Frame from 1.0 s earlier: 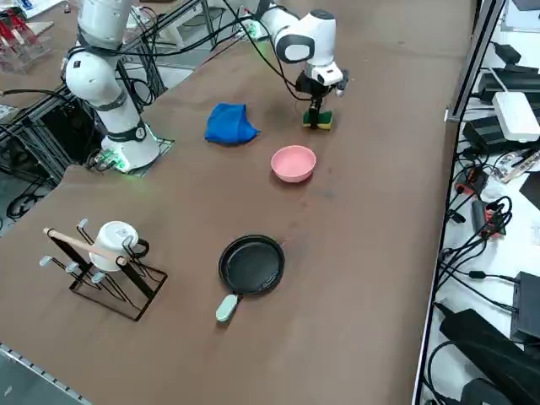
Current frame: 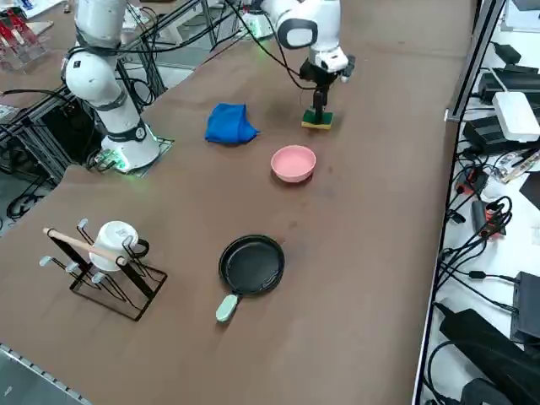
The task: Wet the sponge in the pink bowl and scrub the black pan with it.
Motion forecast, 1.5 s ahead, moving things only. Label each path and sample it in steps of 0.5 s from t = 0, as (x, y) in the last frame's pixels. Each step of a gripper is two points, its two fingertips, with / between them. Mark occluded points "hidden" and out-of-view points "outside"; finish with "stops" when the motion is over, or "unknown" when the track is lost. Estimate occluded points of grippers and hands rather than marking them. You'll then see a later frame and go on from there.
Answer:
gripper: (319, 119)/(325, 105) (325, 95)/(332, 79) (311, 88)/(320, 69) (278, 76)/(292, 58)

